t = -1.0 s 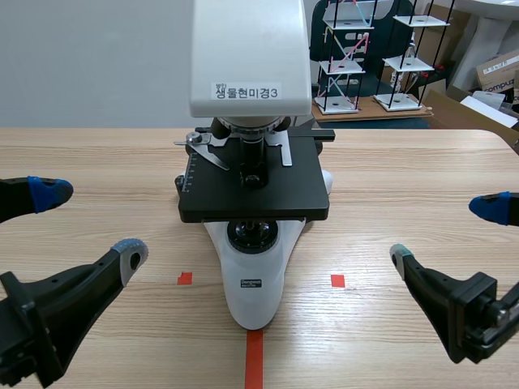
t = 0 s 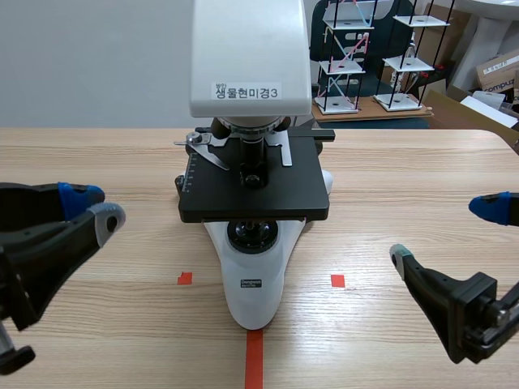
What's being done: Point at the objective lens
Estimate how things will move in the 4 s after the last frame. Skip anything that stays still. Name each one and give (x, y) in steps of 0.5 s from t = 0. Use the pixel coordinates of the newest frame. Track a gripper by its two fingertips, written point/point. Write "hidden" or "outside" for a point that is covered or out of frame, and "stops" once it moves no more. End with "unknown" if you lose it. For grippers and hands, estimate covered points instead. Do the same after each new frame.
left gripper: (103, 195)/(121, 212) (164, 175)/(168, 182) (185, 163)/(190, 169) (200, 160)/(206, 167) (205, 162)/(211, 168) (205, 158)/(211, 164) (205, 161)/(211, 167) stops

